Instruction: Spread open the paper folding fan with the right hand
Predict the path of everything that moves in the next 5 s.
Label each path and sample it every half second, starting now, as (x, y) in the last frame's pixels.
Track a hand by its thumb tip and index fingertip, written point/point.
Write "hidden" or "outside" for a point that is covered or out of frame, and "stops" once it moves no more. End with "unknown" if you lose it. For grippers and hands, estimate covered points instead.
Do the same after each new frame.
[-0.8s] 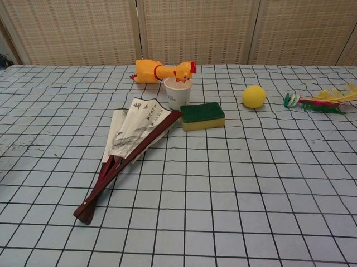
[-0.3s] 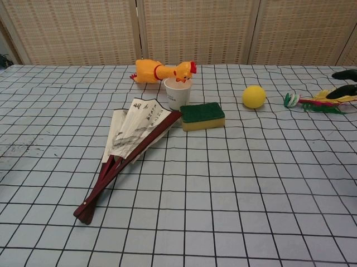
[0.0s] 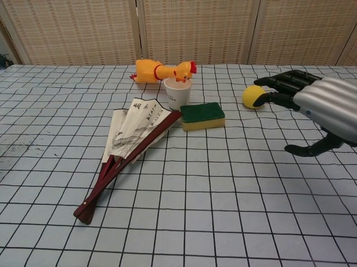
paper folding fan with dark red ribs: (128, 142) (128, 142) (128, 142) (128, 142) (130, 146) (124, 119) (131, 121) (143, 136) (131, 148) (120, 150) (131, 149)
green and yellow sponge: (202, 116) (202, 116) (202, 116) (202, 116) (202, 116) (202, 116) (202, 116) (202, 116) (202, 116) (202, 116) (210, 114)
silver and black robot hand: (285, 148)/(254, 105) (199, 144)/(177, 119) (162, 152)/(144, 131) (155, 152)/(143, 137) (151, 144)/(149, 140) (145, 114)/(142, 109) (159, 115)/(155, 110) (181, 132)/(176, 126) (164, 146)/(159, 140) (148, 150)/(144, 145) (169, 152)/(153, 134)

